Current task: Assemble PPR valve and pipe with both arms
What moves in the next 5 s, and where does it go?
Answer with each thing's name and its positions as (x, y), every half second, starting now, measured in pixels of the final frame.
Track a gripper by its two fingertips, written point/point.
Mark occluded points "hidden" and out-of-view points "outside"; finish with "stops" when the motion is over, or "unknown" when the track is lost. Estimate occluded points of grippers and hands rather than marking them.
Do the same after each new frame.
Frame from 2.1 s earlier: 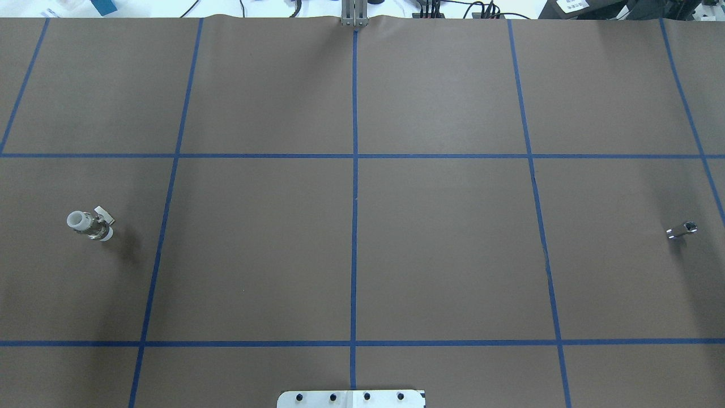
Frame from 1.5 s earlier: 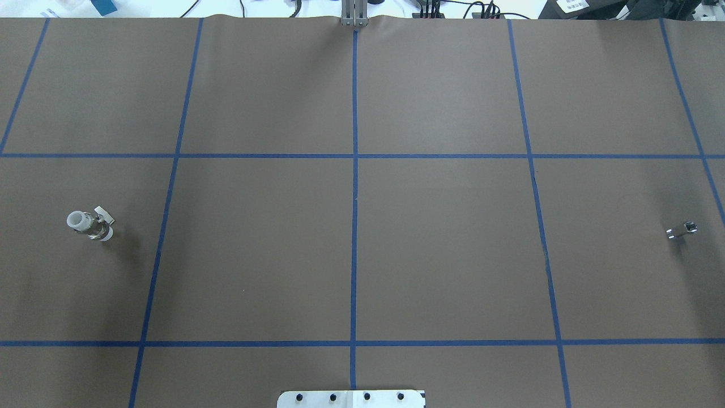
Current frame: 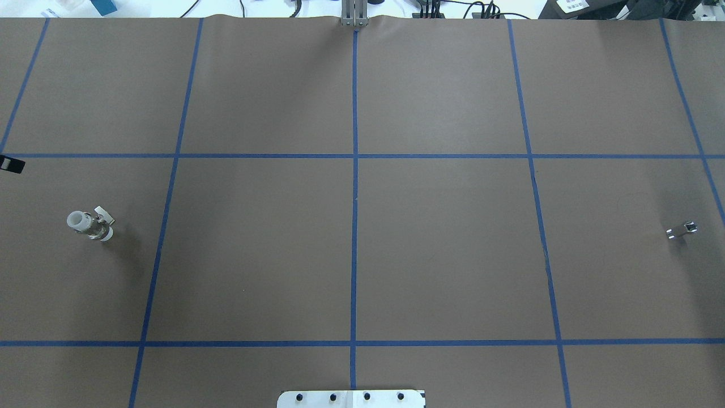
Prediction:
white PPR valve: (92, 224) (92, 224) (92, 224) (92, 224) (93, 224) (95, 224) (115, 213) (145, 197) (235, 197) (330, 209) (363, 207)
robot's left gripper: outside/(29, 171) (51, 191)/(88, 204) (63, 210)/(101, 224) (67, 217)/(105, 232) (75, 221)/(105, 234) (79, 224)/(106, 235) (94, 221)/(112, 229) (133, 200)/(153, 205) (224, 201)/(247, 200) (321, 214)/(343, 210) (361, 210)/(382, 206)

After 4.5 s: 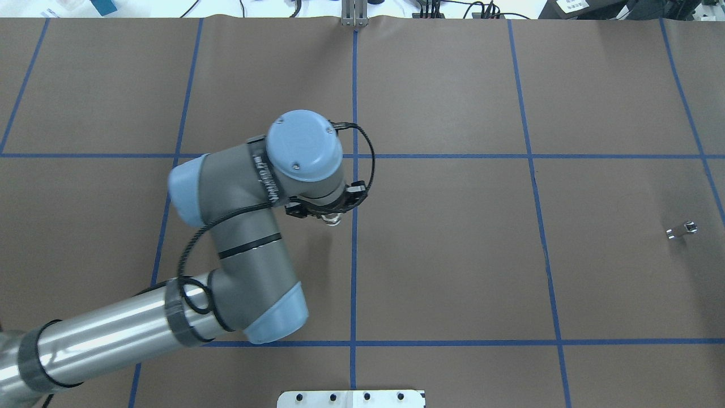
white PPR valve: (330, 209) (363, 207) (360, 197) stops
robot's left gripper: (321, 214)/(343, 210) (361, 210)/(382, 206) (354, 200)/(375, 196) (346, 197)/(367, 194) (348, 198)/(369, 195) (347, 200)/(371, 196) (339, 195)/(382, 190) (303, 169)/(351, 168) (192, 141)/(240, 153) (14, 123)/(59, 146) outside

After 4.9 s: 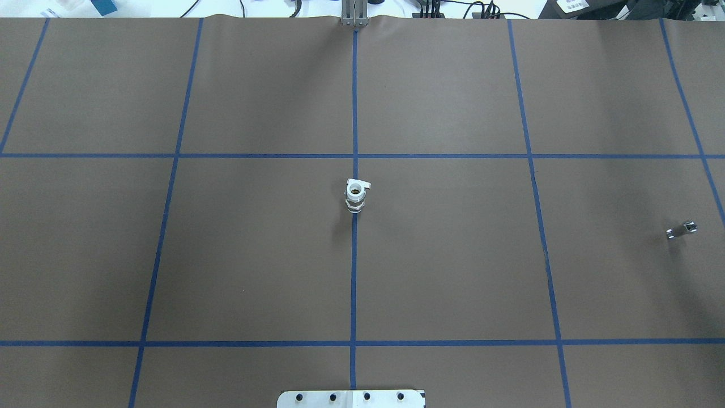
short metal pipe fitting: (682, 230) (682, 230) (682, 230) (682, 230) (682, 230) (682, 230) (682, 230) (679, 229) (668, 220) (633, 186) (553, 165)
robot's right gripper: outside (712, 205)/outside (687, 220)/outside (675, 229)/(716, 225) (671, 229)/(703, 226) (665, 225)/(693, 222) (667, 225)/(693, 223) (674, 225)/(686, 224) (664, 216)/(675, 215) (629, 182)/(641, 181) (553, 144)/(567, 145)

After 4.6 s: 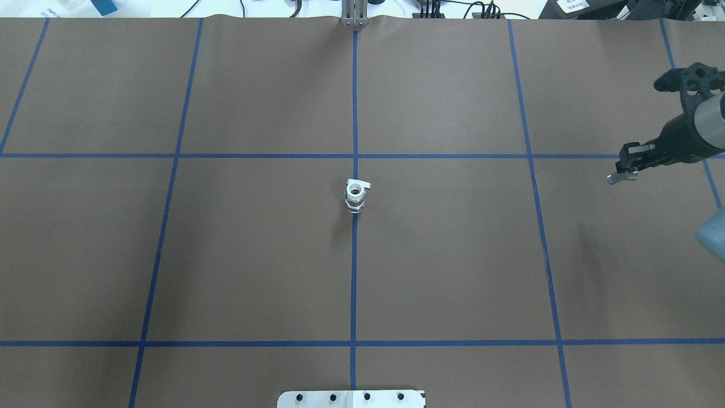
short metal pipe fitting: (622, 176) (526, 162) (445, 155) (394, 167) hidden hidden hidden hidden hidden hidden hidden
robot's right gripper: (615, 169)/(627, 168) (522, 142)/(536, 143) (428, 144)/(442, 148) (376, 155)/(389, 161) (359, 172)/(371, 178) (349, 178)/(361, 184) stops

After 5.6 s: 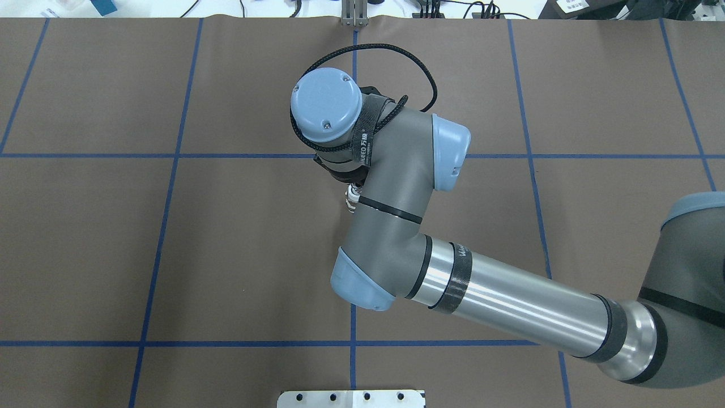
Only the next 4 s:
robot's right gripper: (351, 179)/(365, 185) (337, 171)/(375, 185) (349, 121)/(395, 136) (430, 40)/(480, 52) (590, 28)/(642, 27) outside outside outside outside

